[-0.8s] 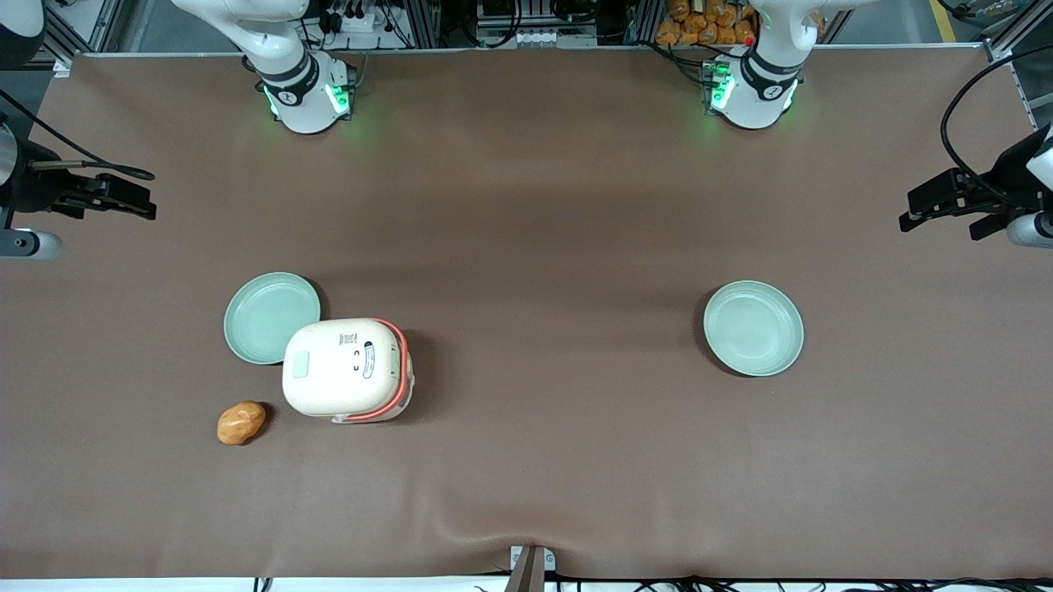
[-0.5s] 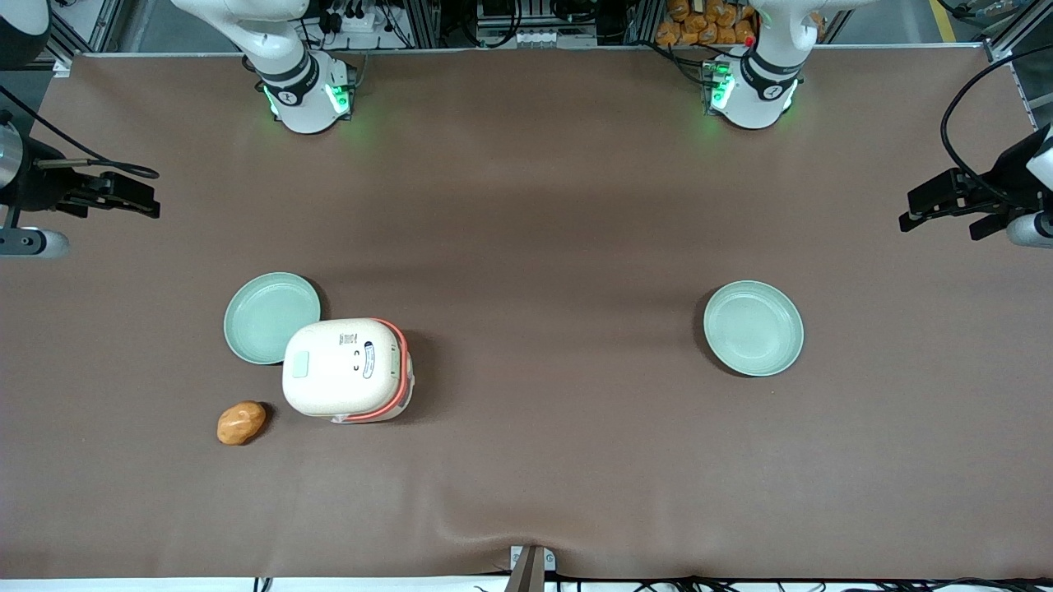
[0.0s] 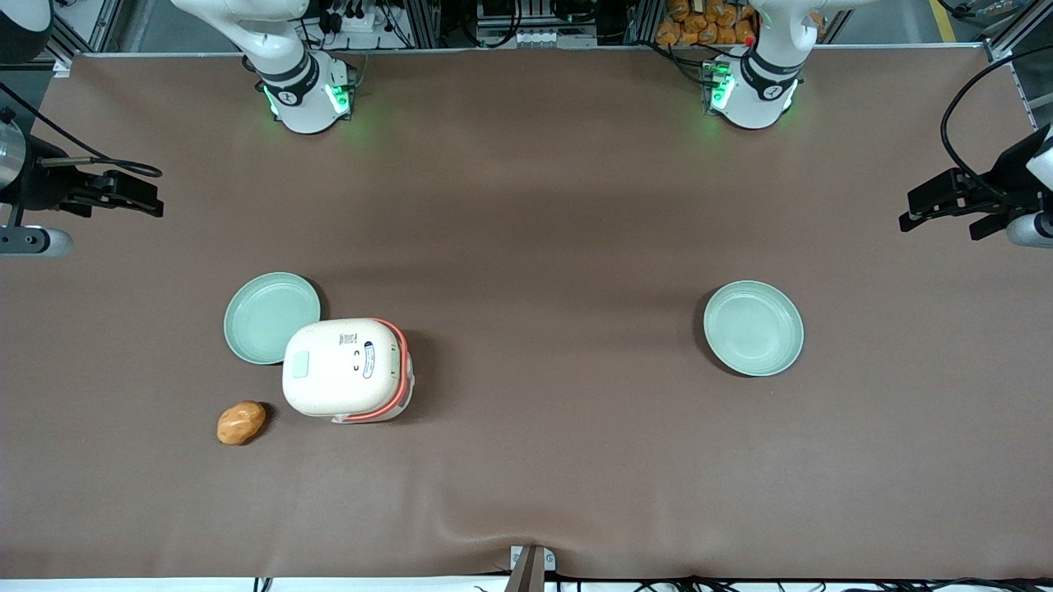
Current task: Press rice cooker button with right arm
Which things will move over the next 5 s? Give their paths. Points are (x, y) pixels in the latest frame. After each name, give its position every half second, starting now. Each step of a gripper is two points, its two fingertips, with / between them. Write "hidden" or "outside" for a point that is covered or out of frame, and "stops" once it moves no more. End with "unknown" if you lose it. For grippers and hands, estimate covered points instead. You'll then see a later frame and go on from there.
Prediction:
gripper: (95, 211)/(160, 210) (96, 211)/(161, 210) (110, 225)/(175, 222) (176, 282)/(231, 275) (271, 321)/(279, 319) (299, 352)/(300, 352) (302, 356)/(303, 356) (304, 357)/(304, 357) (301, 358)/(301, 358) stops

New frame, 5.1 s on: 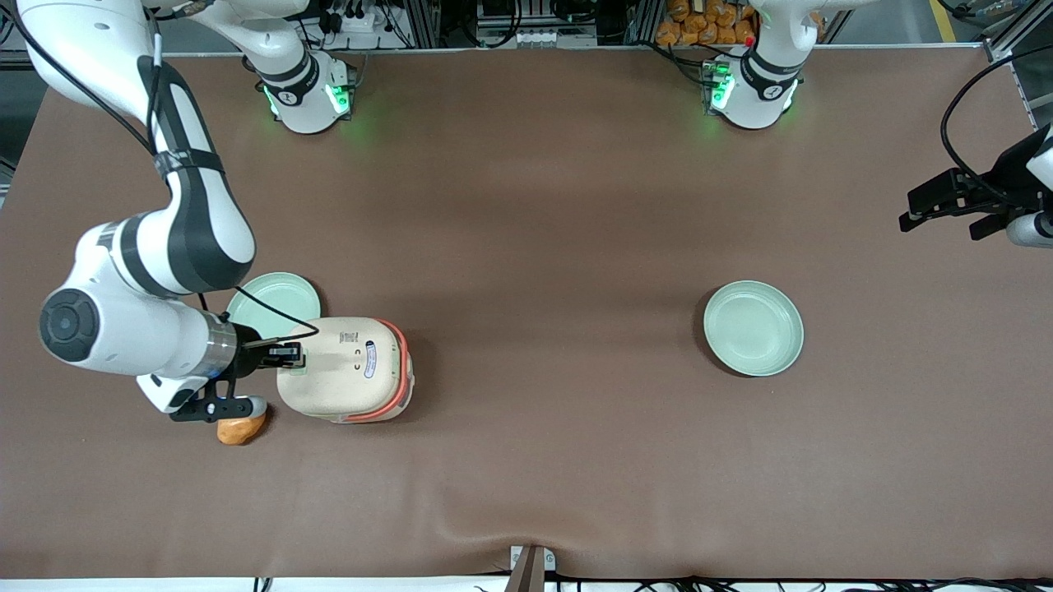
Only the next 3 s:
gripper: (291, 362)/(304, 361) (249, 347)/(291, 342) (200, 302)/(258, 293) (109, 240)/(178, 232) (53, 216)/(123, 214) (57, 202)/(126, 200) unknown

